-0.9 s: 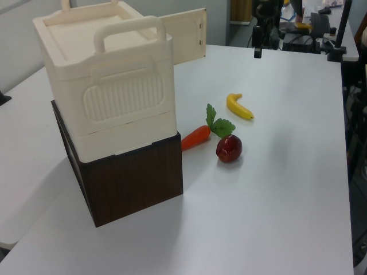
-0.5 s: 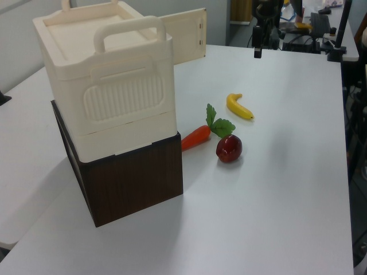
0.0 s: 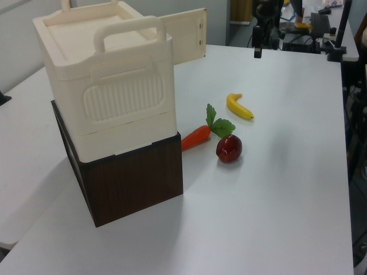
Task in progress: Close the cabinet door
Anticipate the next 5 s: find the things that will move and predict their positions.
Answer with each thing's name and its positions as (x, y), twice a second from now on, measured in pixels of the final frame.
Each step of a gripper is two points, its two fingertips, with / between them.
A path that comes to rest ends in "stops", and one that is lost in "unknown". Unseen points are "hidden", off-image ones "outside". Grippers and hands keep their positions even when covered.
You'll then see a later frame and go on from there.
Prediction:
cream plastic cabinet door: (169, 40) (169, 40) (169, 40) (169, 40) (169, 40) (169, 40) (170, 41) (172, 42) (172, 55) hidden hidden
gripper: (266, 47)/(258, 59) (265, 50)/(259, 60) (262, 57)/(262, 57) (253, 46)/(253, 46) (222, 12)/(222, 12) outside (186, 13)/(185, 13) (179, 18)/(179, 18) (170, 33)/(169, 33) (165, 40)/(164, 39) (180, 48)/(180, 48)

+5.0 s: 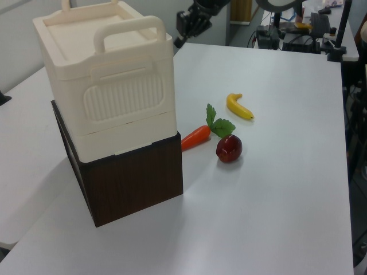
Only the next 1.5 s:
gripper: (179, 47)/(179, 47) (222, 61)/(222, 61) (260, 55)/(260, 55) (265, 52)/(264, 53)

